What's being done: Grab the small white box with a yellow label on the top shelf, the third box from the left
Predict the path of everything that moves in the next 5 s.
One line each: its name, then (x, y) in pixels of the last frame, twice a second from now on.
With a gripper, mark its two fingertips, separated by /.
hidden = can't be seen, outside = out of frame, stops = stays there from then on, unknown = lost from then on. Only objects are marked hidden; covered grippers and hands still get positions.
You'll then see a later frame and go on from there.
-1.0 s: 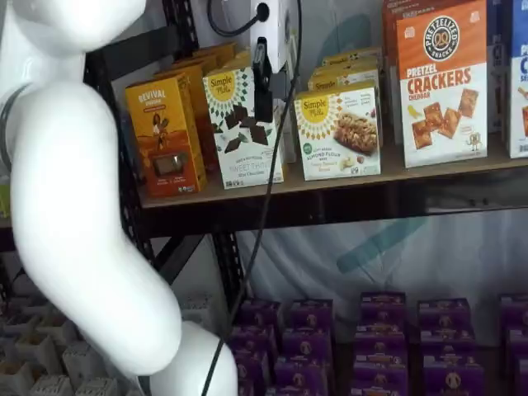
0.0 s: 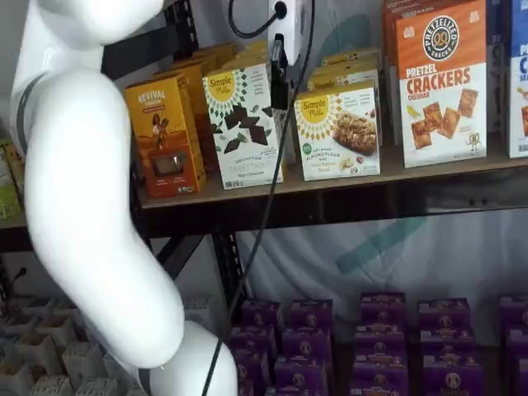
small white almond flour bar box with yellow label: (338, 132) (338, 132) (338, 132) (338, 132) (338, 132) (338, 132) (338, 132) (337, 133) (336, 134) (330, 133) (319, 136)
gripper: (278, 107)/(289, 80) (299, 107)/(308, 82) (311, 113)/(319, 91) (319, 120)/(325, 101) (319, 124)/(326, 108) (320, 125)/(326, 112) (320, 125)/(325, 114) (320, 125)/(323, 116) (319, 124)/(322, 117) (315, 121)/(317, 115) (300, 122)/(304, 116)

